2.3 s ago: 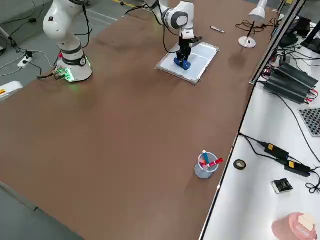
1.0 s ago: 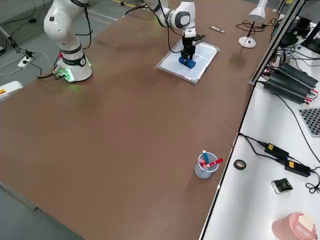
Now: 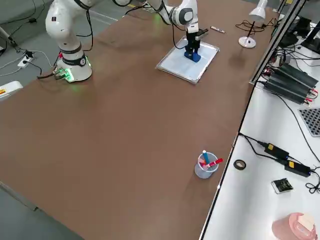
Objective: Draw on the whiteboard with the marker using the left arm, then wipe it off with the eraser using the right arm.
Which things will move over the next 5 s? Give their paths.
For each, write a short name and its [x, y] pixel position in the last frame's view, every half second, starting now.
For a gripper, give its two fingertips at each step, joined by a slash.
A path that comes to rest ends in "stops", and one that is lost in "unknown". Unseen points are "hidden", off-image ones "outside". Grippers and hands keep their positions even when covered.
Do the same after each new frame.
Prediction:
blue eraser: [193, 56] [195, 54] [198, 52] [193, 60] [184, 74] [173, 85] [163, 93] [153, 100] [145, 106] [141, 112] [138, 116]
robot's right gripper: [192, 58]/[196, 56] [193, 58]/[198, 55] [198, 56]/[202, 53] [195, 56]/[198, 53] [182, 76]/[185, 72] [174, 94]/[177, 89] [165, 100]/[168, 95] [153, 105]/[157, 100] [145, 110]/[150, 104] [138, 119]/[143, 113] [138, 120]/[143, 114]

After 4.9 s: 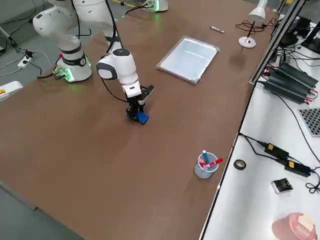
robot's right gripper: [138, 120]/[142, 114] [138, 120]/[143, 114] [137, 121]/[143, 113] [136, 121]/[144, 112] [136, 123]/[144, 113] [140, 123]/[150, 114] [156, 109]/[167, 101] [170, 82]/[181, 76] [177, 57]/[188, 49] [165, 44]/[179, 35] [157, 31]/[172, 21]

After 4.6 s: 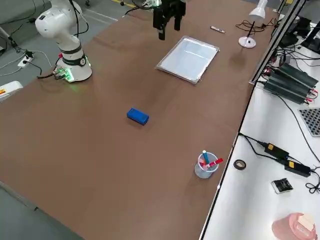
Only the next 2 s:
robot's right gripper: [162, 40]/[176, 31] [157, 31]/[172, 22] [155, 34]/[169, 25] [156, 37]/[169, 27] [157, 37]/[170, 27]

